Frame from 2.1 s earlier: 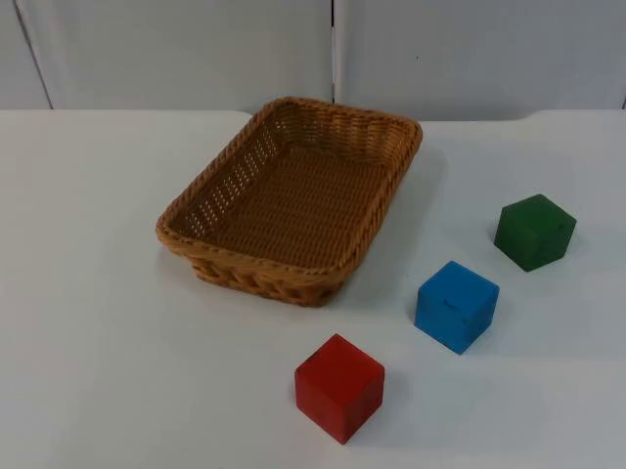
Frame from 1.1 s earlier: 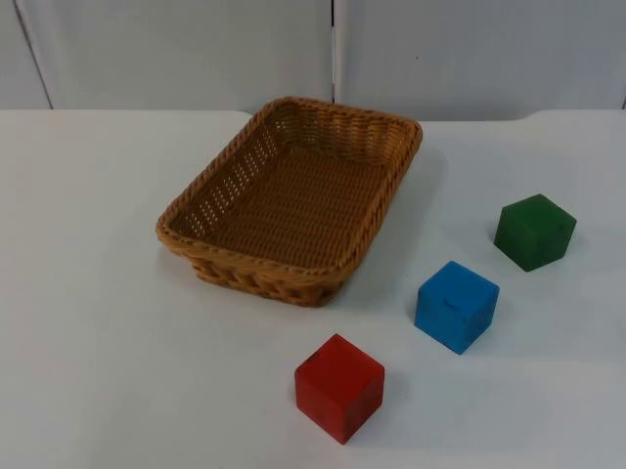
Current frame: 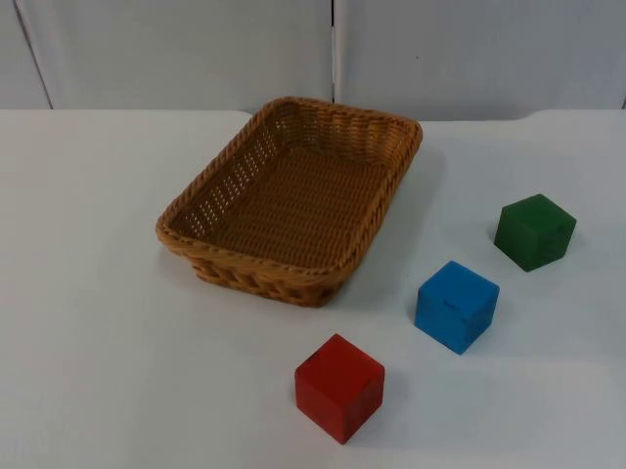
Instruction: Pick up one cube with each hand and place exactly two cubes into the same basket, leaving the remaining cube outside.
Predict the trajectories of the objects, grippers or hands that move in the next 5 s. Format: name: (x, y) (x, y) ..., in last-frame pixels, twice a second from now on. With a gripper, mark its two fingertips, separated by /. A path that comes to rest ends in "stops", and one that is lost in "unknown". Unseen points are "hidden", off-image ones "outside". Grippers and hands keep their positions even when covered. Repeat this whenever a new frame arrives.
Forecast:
robot's left gripper: outside outside outside outside outside (28, 59)/(128, 63) (153, 165)/(244, 207) (221, 233)/(306, 292) (264, 298)/(345, 360) (277, 310)/(356, 370) (296, 350)/(372, 414)
robot's right gripper: outside outside outside outside outside (570, 104)/outside (549, 138)/(619, 114) (532, 179)/(597, 155) (520, 205)/(582, 181) (512, 213)/(573, 189) (506, 244)/(566, 220)

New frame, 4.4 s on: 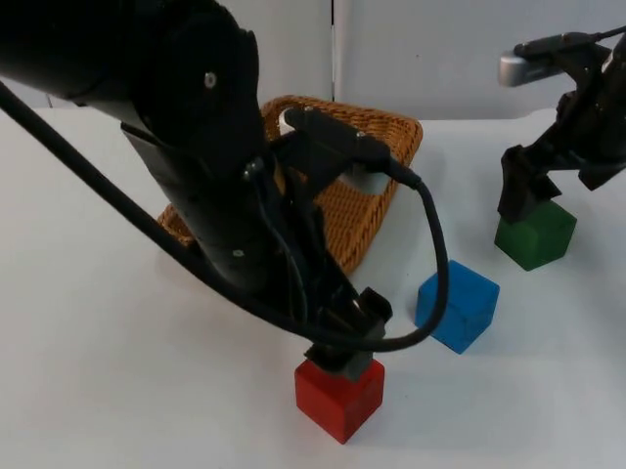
red cube: (339, 388) (339, 388) (339, 388) (339, 388) (331, 380) (334, 347) (345, 224) (342, 218) (335, 216) (264, 184) (260, 182)
green cube: (535, 232) (535, 232) (535, 232) (535, 232) (540, 228) (568, 82) (593, 11) (591, 10) (588, 15) (518, 50) (417, 72)
robot's left gripper: (276, 307)/(356, 368) (293, 347)/(369, 411) (303, 359)/(378, 419) (303, 364)/(378, 424) (316, 380)/(360, 409) (318, 347)/(365, 375) (326, 219)/(382, 242) (324, 211)/(380, 235) (317, 206)/(371, 233) (234, 173)/(284, 193) (252, 167)/(294, 189)
robot's right gripper: (513, 216)/(574, 192) (507, 236)/(567, 212) (505, 249)/(565, 224) (505, 255)/(564, 230) (524, 251)/(555, 237) (553, 110)/(589, 94) (581, 36)/(621, 18) (578, 36)/(618, 19) (575, 40)/(615, 26) (504, 84)/(539, 69) (392, 90)/(424, 79)

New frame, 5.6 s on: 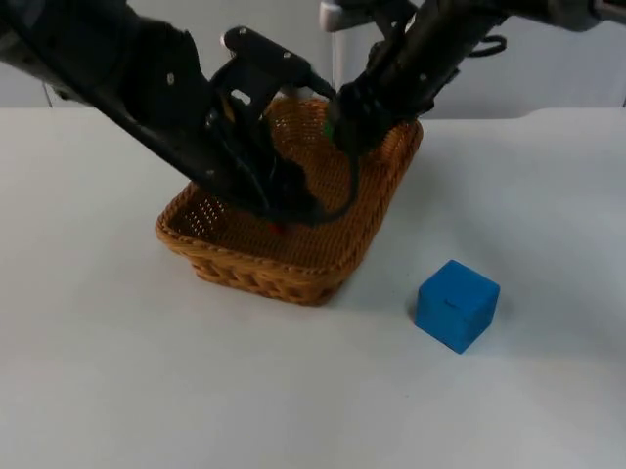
red cube: (272, 201) (275, 215) (277, 221) stops
green cube: (353, 124) (341, 136) (327, 143) (314, 148) stops
robot's left gripper: (263, 191)/(297, 213) (266, 219)/(299, 243) (266, 219)/(299, 242) (261, 178)/(309, 211) (244, 83)/(300, 117) (216, 18)/(279, 53) (187, 1)/(257, 35) outside outside outside outside
robot's right gripper: (339, 146)/(368, 136) (327, 155)/(355, 144) (325, 157)/(355, 146) (317, 136)/(356, 121) outside outside outside outside outside outside outside

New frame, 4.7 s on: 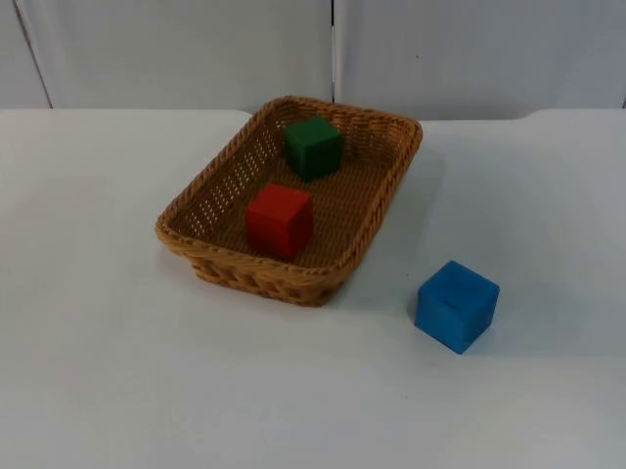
robot's left gripper: outside outside/(15, 20) outside outside outside outside outside outside outside stops

